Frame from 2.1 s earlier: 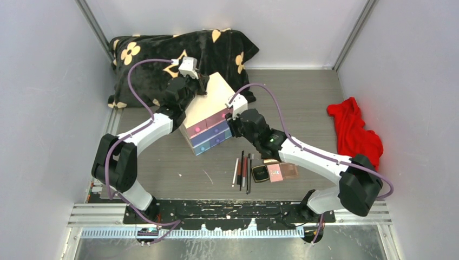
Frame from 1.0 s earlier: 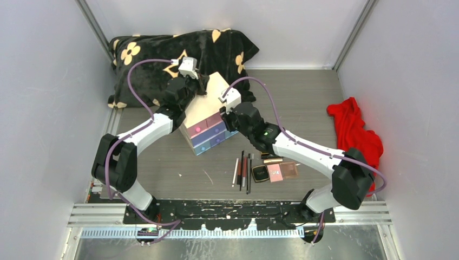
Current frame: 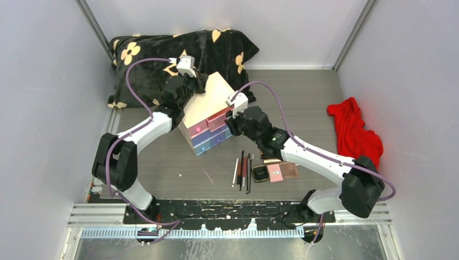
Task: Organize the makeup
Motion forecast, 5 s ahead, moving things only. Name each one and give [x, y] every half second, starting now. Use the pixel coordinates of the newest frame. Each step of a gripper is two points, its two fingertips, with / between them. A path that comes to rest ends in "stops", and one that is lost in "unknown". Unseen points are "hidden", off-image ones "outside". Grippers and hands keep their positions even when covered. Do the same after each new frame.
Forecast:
pink drawer: [216, 113] [221, 116] [225, 118] stops
robot's left gripper: [206, 78]/[207, 78] [206, 78]/[206, 78] [206, 78]/[206, 78] [206, 78]/[206, 78] [203, 78]/[207, 78] [196, 80]/[203, 81] stops
robot's right gripper: [227, 120]/[230, 118] [231, 124]/[234, 121] [236, 128]/[240, 125] [249, 136]/[249, 136] [250, 135]/[255, 132] [245, 131]/[250, 128] [237, 130]/[243, 126] [239, 132]/[244, 128] [260, 142]/[274, 141] [262, 160]/[276, 160] [257, 176]/[271, 175]

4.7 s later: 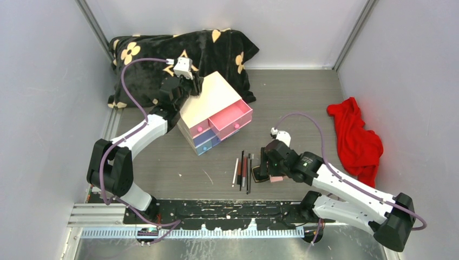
robot's right gripper: [260, 169]/[274, 169] [256, 175]/[270, 174] [255, 177]/[270, 176] [255, 177]/[271, 175] [254, 176]/[269, 173] [253, 175]/[268, 173] [252, 175]/[267, 172] [252, 175]/[267, 173] [255, 167]/[271, 164] [246, 136]/[264, 132] [235, 121]/[253, 115]

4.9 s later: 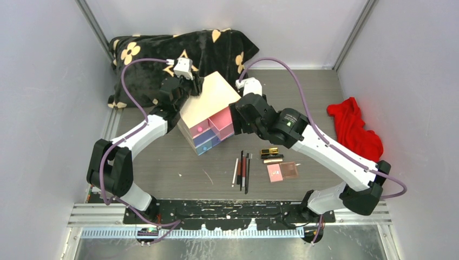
robot's right gripper: [236, 123]/[254, 117] [231, 115]/[248, 109] [229, 113]/[246, 107] [226, 109]/[241, 103] [222, 113]/[237, 106] [223, 111]/[239, 104] [223, 111]/[242, 102] [232, 110]/[253, 102] [260, 151]/[279, 146] [268, 177]/[285, 176] [264, 175]/[281, 176]

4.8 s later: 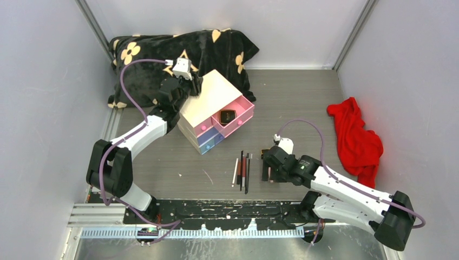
robot's right gripper: [264, 176]/[281, 176] [264, 176]/[282, 178] [265, 177]/[284, 178] [260, 174]/[276, 175] [262, 174]/[274, 175] [258, 159]/[271, 160] [237, 124]/[251, 122] [229, 107]/[243, 105] stops

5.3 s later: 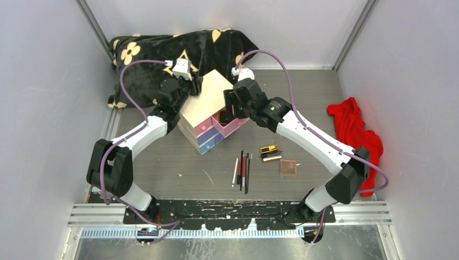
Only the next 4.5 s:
robot's right gripper: [228, 110]/[244, 107] [237, 110]/[253, 106] [266, 145]/[284, 144] [277, 170]/[297, 174] [278, 170]/[300, 175] [278, 169]/[299, 175] [277, 171]/[297, 179] [279, 168]/[299, 176] [280, 166]/[300, 173] [277, 163]/[296, 170]

